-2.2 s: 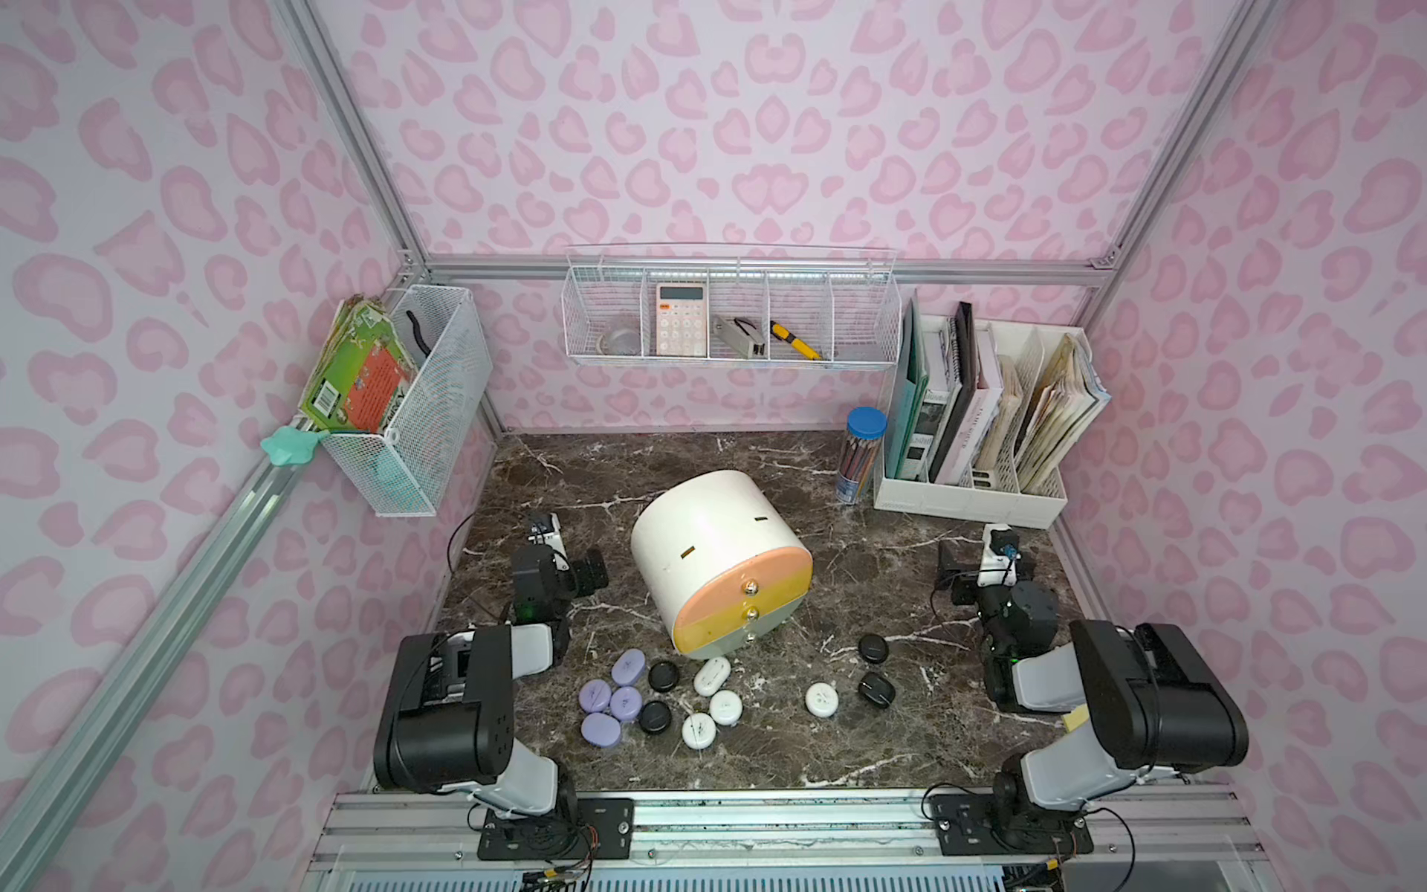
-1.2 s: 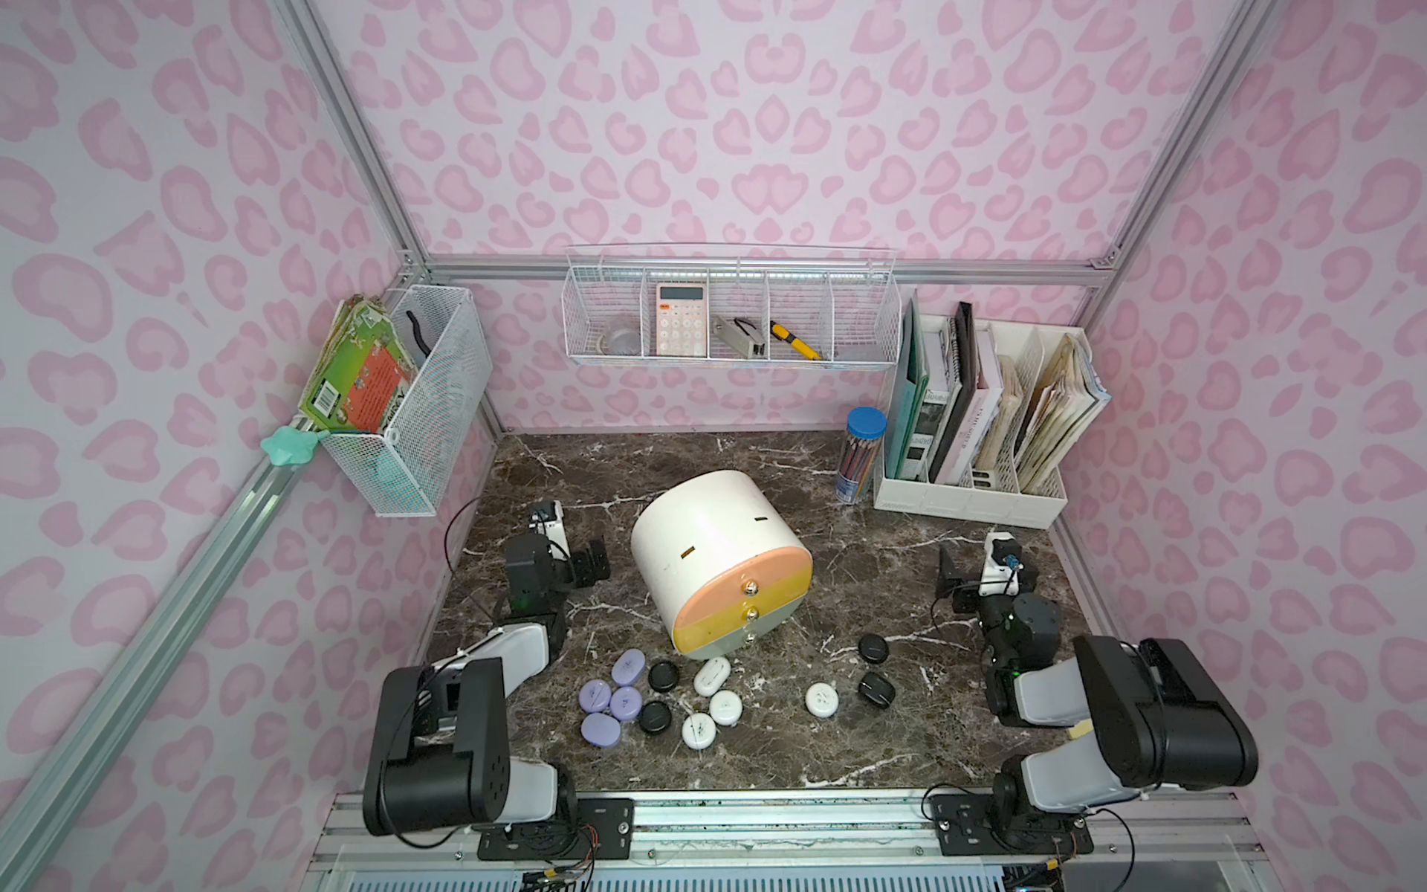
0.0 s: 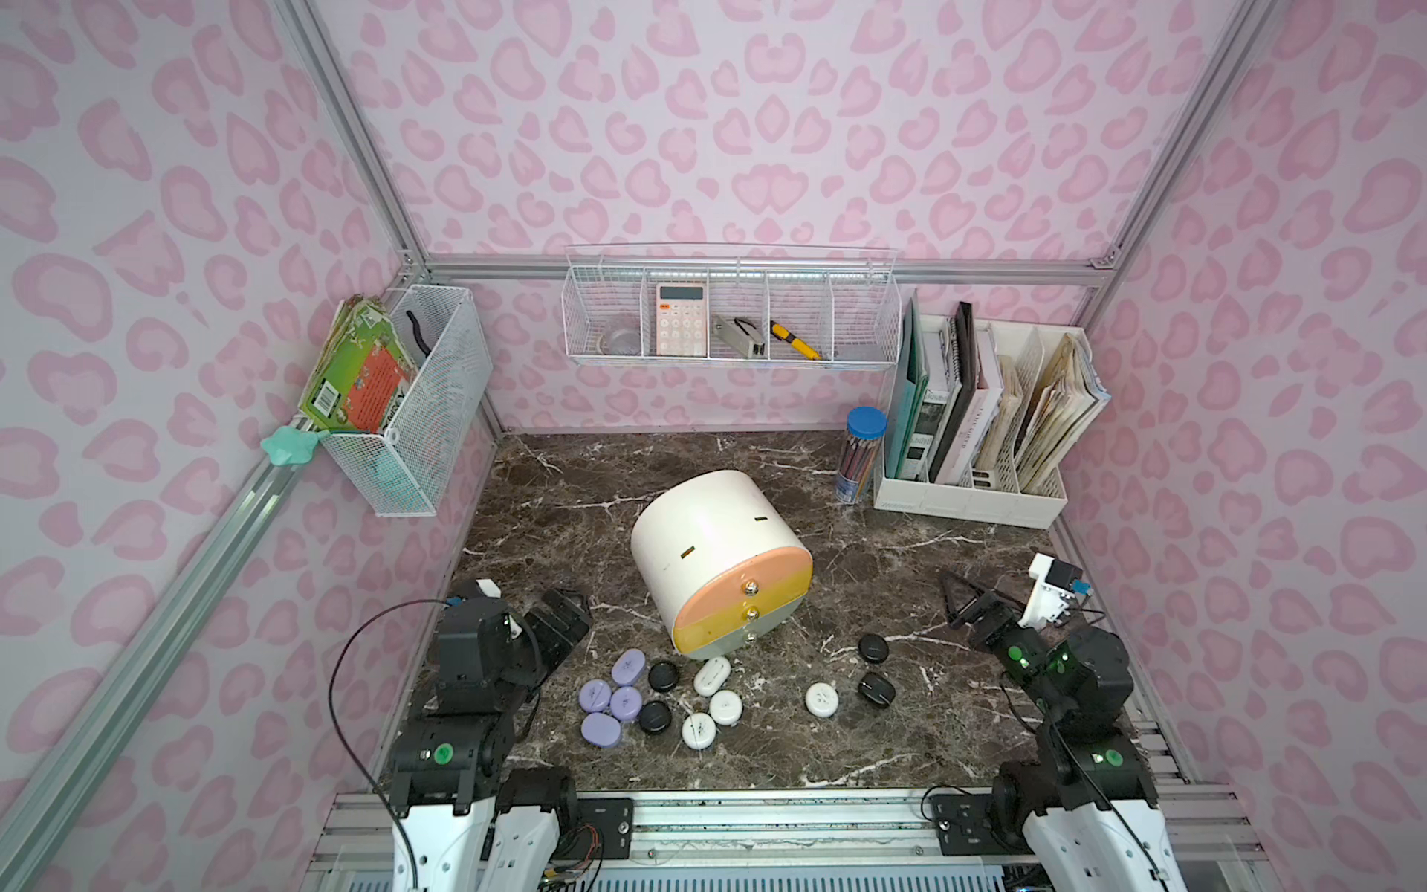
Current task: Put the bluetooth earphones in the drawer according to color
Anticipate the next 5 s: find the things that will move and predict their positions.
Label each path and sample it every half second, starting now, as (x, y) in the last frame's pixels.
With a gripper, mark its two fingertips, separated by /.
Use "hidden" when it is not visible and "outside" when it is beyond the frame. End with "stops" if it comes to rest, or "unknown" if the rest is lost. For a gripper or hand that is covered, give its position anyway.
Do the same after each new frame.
round white drawer cabinet: (720, 562) (725, 548) (731, 535) (732, 525) (726, 521) (721, 516) stops
orange drawer: (736, 571) (739, 555) (743, 540) (742, 529) (736, 524) (730, 518) (727, 512) (735, 517) (748, 534) (762, 547) (765, 548)
yellow drawer: (738, 602) (741, 588) (745, 573) (744, 562) (738, 557) (732, 551) stops
robot's left gripper: (546, 641)/(586, 594) (621, 620)/(652, 576) (645, 556)/(679, 518) (625, 526)/(662, 490) (628, 579)/(670, 544) (625, 610)/(667, 574) (623, 614)/(665, 578) (614, 610)/(658, 574) (610, 608)/(655, 573) (600, 617)/(646, 581) (608, 631)/(654, 593)
robot's right gripper: (940, 572)/(973, 584) (804, 596)/(839, 588) (755, 581)/(785, 573) (774, 544)/(803, 543) (767, 546)/(785, 544) (740, 530)/(752, 530) (733, 526)/(744, 527) (746, 528)/(756, 528) (769, 558)/(779, 558) (786, 578)/(795, 578) (798, 582)/(824, 582)

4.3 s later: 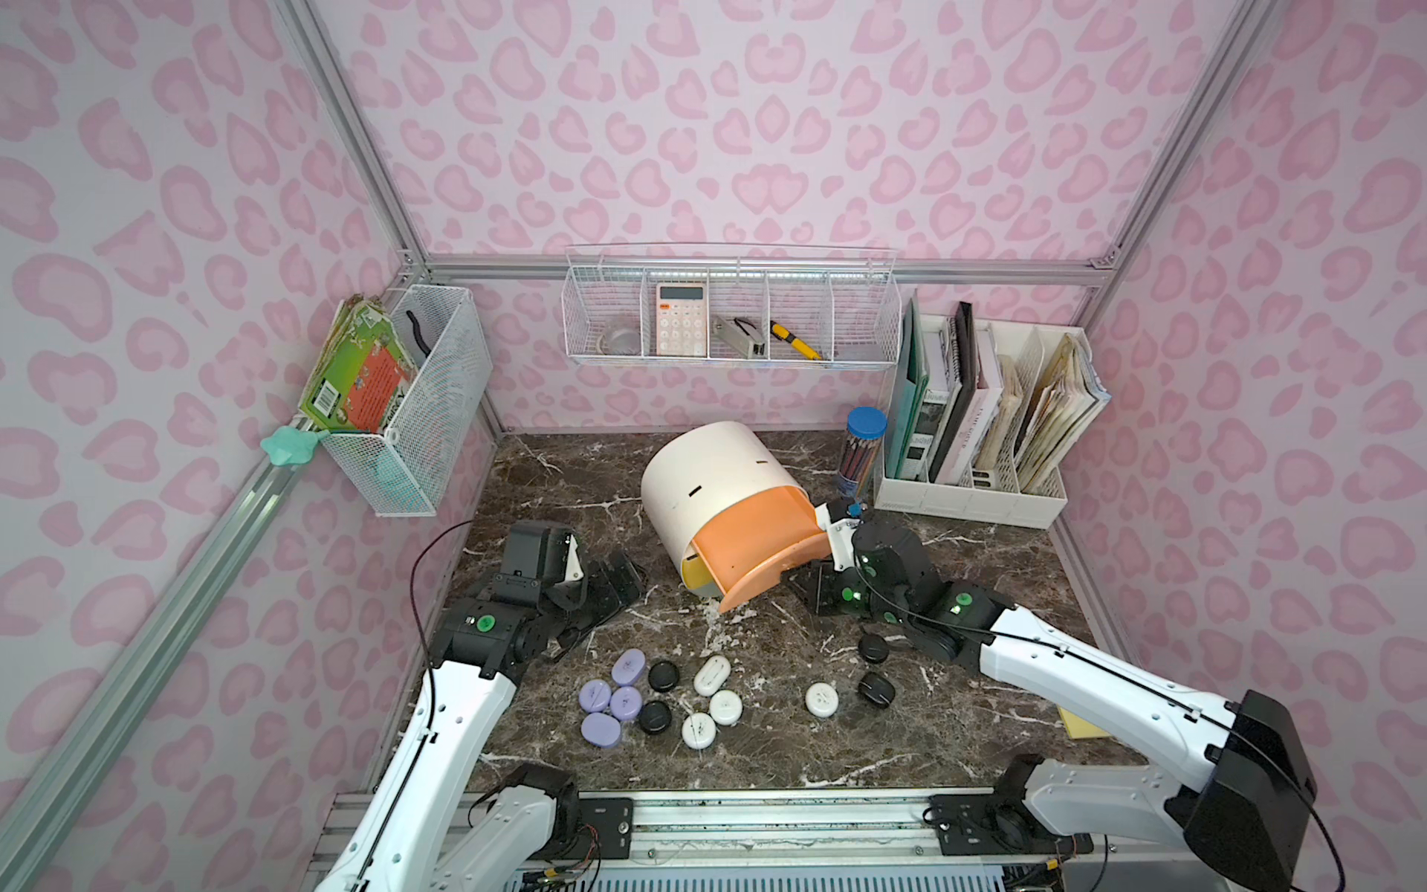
robot's left gripper: (603, 611)/(649, 575) (601, 624)/(648, 588) (610, 649)/(656, 610) (618, 677)/(663, 638) stops
robot's right gripper: (783, 575)/(793, 575) (788, 578)/(801, 578) (837, 601)/(886, 607) (884, 622)/(932, 639) (863, 644)/(904, 653) (845, 640)/(878, 641) (845, 645)/(877, 644) (849, 650)/(878, 649) (855, 644)/(874, 643) (841, 561)/(869, 560) (814, 507)/(842, 505)

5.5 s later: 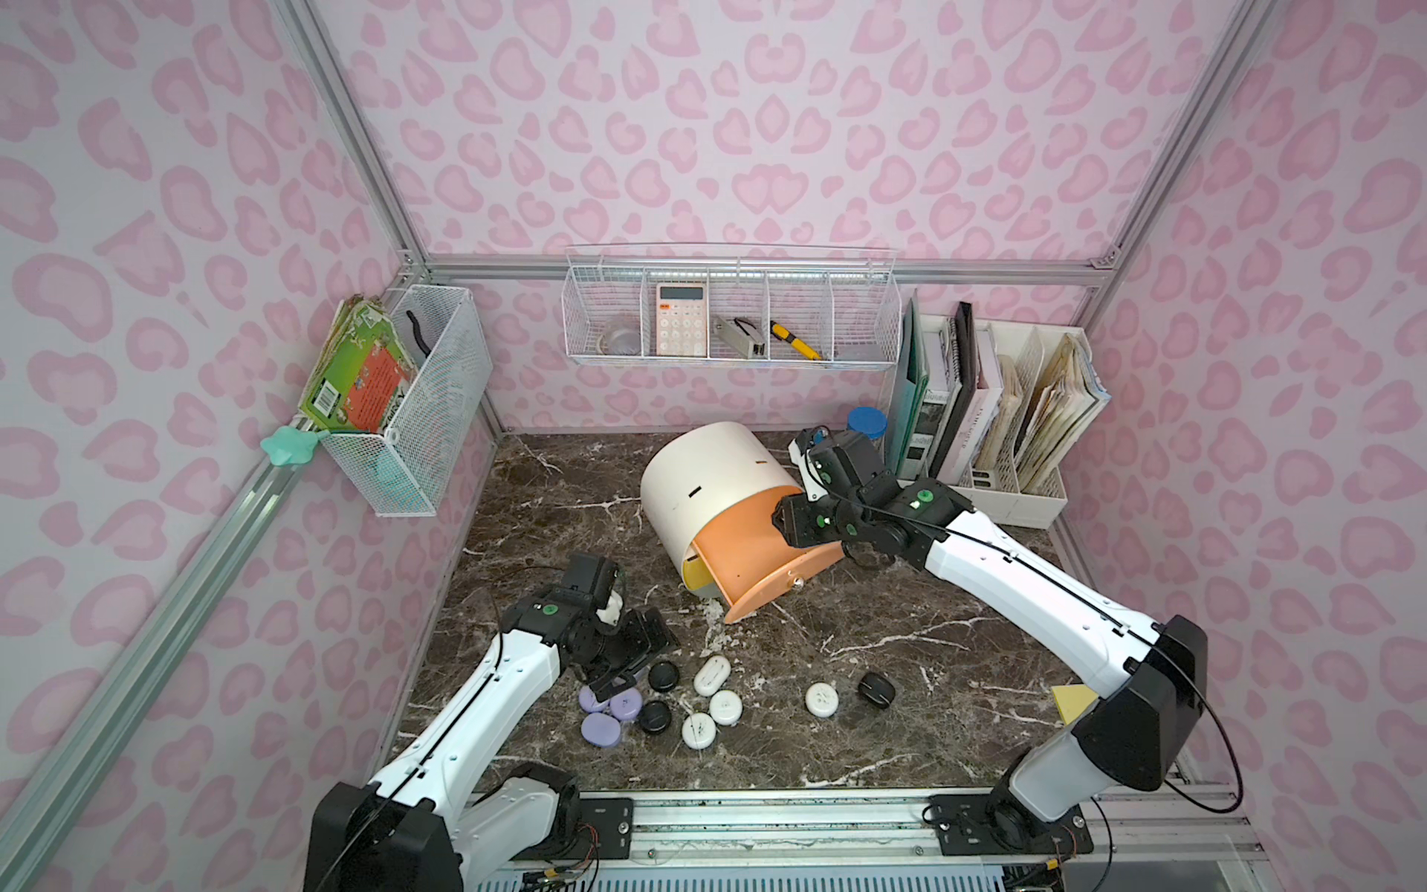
round black earphone case: (664, 676) (664, 676) (664, 676) (663, 674) (662, 673) hidden hidden hidden (727, 546) (747, 564) (760, 577)
robot's left gripper: (636, 681)/(679, 646) (644, 676)/(689, 649) (641, 671)/(685, 652) (649, 683)/(689, 670) (651, 679)/(671, 673) (655, 660)/(669, 655) (644, 599)/(659, 594) (701, 547)/(715, 541) (725, 538)/(738, 532) (713, 540)/(741, 528) (660, 581)/(701, 564)
robot's right gripper: (774, 518)/(800, 514) (772, 514)/(811, 506) (826, 540)/(866, 536) (872, 587)/(908, 589) (876, 615)/(910, 617) (879, 626)/(911, 628) (875, 642)/(906, 644) (868, 652)/(897, 655) (861, 660)/(893, 663) (860, 664)/(893, 667) (856, 673)/(891, 677)

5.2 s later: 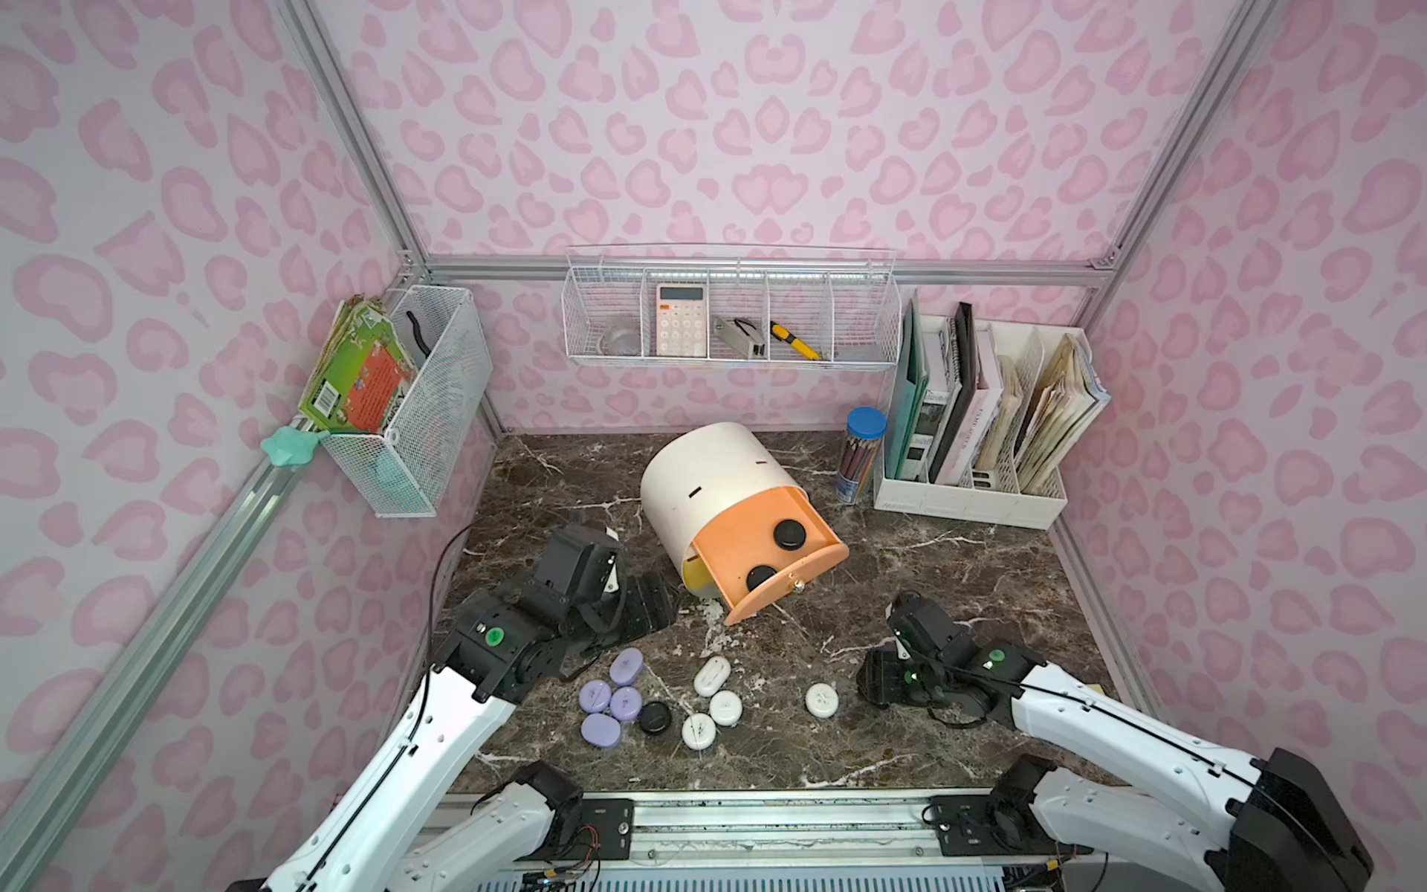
oval black earphone case: (876, 689) hidden hidden hidden hidden hidden hidden (759, 542) stops
robot's left gripper: (632, 617)/(681, 597) (607, 677)/(664, 645) (596, 693)/(653, 659) (596, 697)/(652, 662) (595, 698)/(652, 664) (595, 699)/(652, 664) (595, 702)/(652, 667) (600, 709)/(657, 673) (615, 715)/(664, 684) (621, 725)/(669, 697) (633, 730)/(672, 711)
robot's right gripper: (857, 679)/(895, 682) (851, 693)/(889, 693) (851, 693)/(874, 691) (855, 653)/(880, 654) (866, 562)/(892, 564) (802, 500)/(825, 498) (750, 531)/(772, 526) (742, 526)/(775, 518) (789, 533)/(827, 528) (844, 567)/(887, 568) (853, 580)/(895, 582)

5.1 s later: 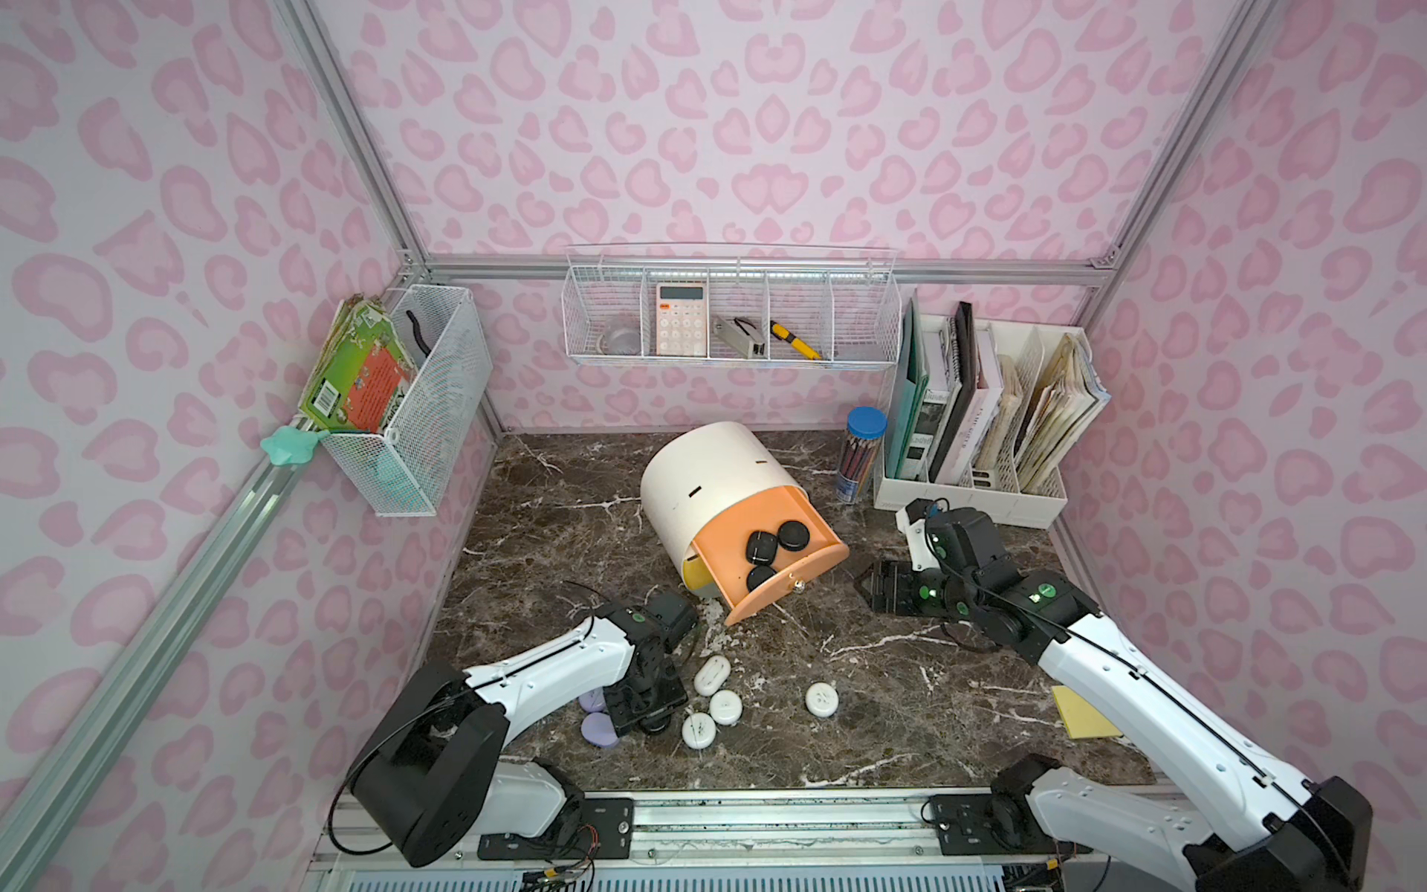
round black earphone case: (653, 716) (656, 713) hidden hidden hidden hidden (720, 553) (720, 553) (720, 553) (720, 553) (718, 534)
robot's left gripper: (635, 730)/(672, 712) (646, 729)/(671, 718) (646, 674)/(677, 661) (660, 589)/(694, 579) (700, 543)/(732, 536) (706, 534)/(744, 526) (678, 539)/(732, 527) (631, 571)/(692, 551) (639, 475)/(691, 447) (622, 462)/(667, 434) (638, 481)/(677, 456)
robot's right gripper: (856, 583)/(897, 585) (862, 588)/(903, 591) (864, 602)/(904, 605) (864, 609)/(905, 613) (863, 620)/(902, 624) (860, 623)/(898, 628) (855, 613)/(889, 617) (846, 610)/(877, 614) (837, 601)/(855, 605) (816, 580)/(827, 582) (792, 545)/(801, 547)

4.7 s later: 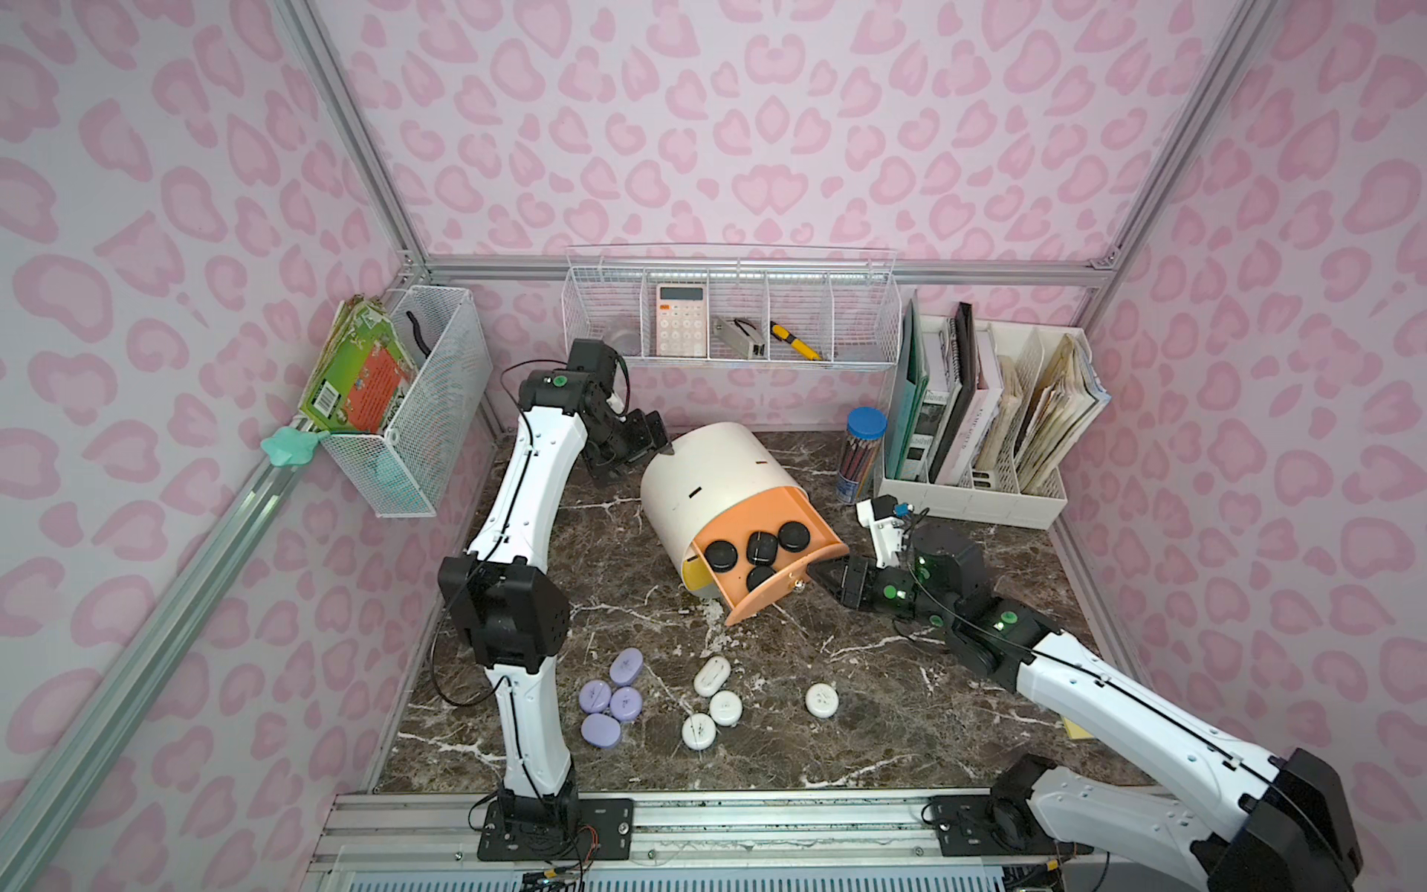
round white drawer cabinet: (720, 508) (740, 502) stops
orange drawer: (767, 549) (760, 524) (756, 508) (754, 500) stops
round black earphone case: (760, 578) (749, 540) hidden hidden hidden hidden hidden hidden hidden hidden hidden
oval black earphone case: (760, 546) (756, 517) hidden hidden hidden hidden hidden hidden hidden hidden hidden
round black earphone case: (720, 553) (716, 522) hidden hidden hidden hidden hidden hidden hidden hidden hidden
robot's left gripper: (627, 476)/(671, 450) (637, 497)/(677, 473) (638, 509)/(679, 485) (640, 512)/(682, 488) (636, 540)/(683, 511) (654, 544)/(706, 519) stops
robot's right gripper: (807, 568)/(817, 569) (782, 536)/(790, 538) (765, 512)/(773, 514) (768, 499)/(775, 502) (796, 539)/(808, 544) (770, 541)/(784, 547) (764, 535)/(777, 541) (758, 533)/(767, 537) (755, 533)/(763, 539) (758, 546)/(764, 549) (764, 580)/(771, 583)

